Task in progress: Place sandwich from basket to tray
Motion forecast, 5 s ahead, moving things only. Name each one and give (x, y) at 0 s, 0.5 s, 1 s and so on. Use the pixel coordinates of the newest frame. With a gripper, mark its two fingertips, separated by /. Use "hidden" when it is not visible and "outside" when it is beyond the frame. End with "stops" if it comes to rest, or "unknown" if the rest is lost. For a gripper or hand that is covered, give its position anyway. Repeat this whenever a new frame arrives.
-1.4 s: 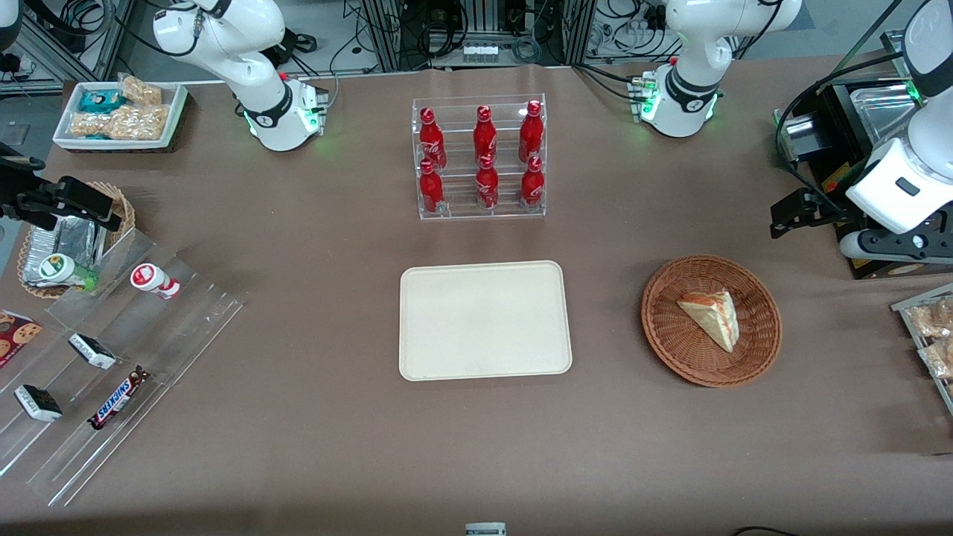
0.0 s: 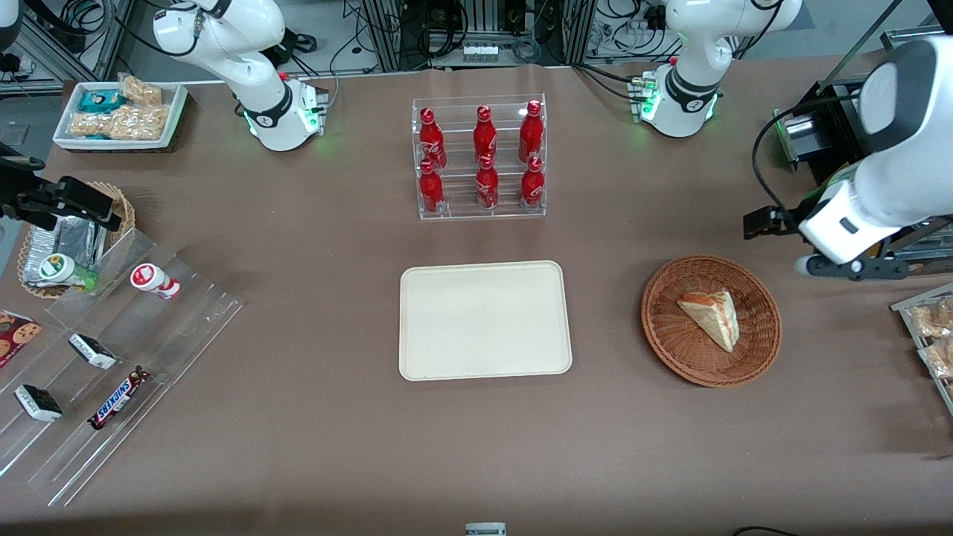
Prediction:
triangular sandwich: (713, 316) (713, 316) (713, 316) (713, 316) (710, 315) (673, 320) (571, 331) (510, 321) (489, 315) stops
gripper: (748, 234)/(802, 236) (725, 270)/(772, 269) (721, 297)/(755, 277) (715, 323)/(734, 292) (711, 315)/(721, 300) (683, 317)/(689, 311) (572, 322)/(578, 319) (498, 309)/(504, 308) (483, 300)/(497, 297) (486, 318)/(529, 307) (589, 330)/(634, 312)

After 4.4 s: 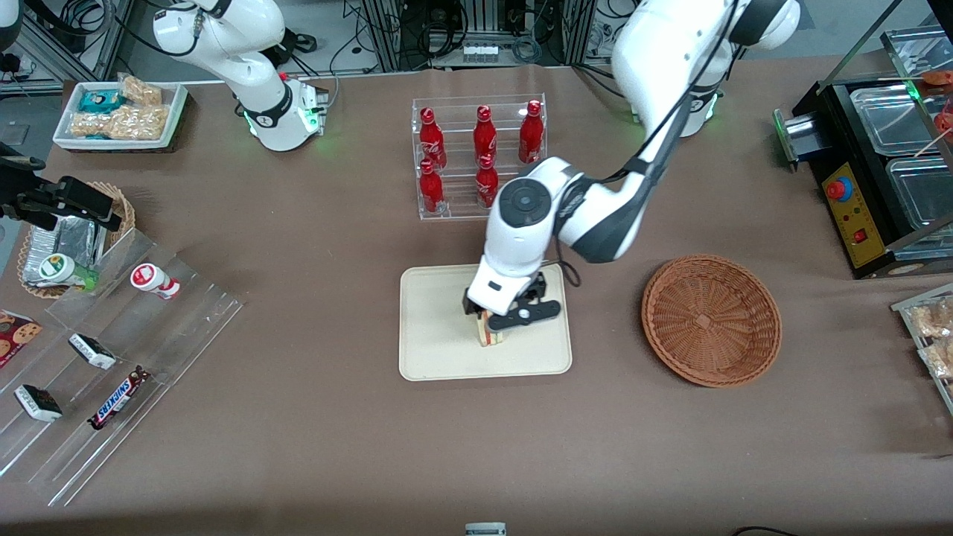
gripper: (480, 316)/(521, 306) (578, 329)/(623, 311) (671, 304)/(721, 293) (731, 266)/(785, 262) (787, 234)/(844, 233) (784, 225)/(841, 225) (783, 224)/(840, 225) (787, 224)/(844, 225) (776, 222)/(834, 226) (772, 222)/(830, 226) (777, 211)/(839, 215)

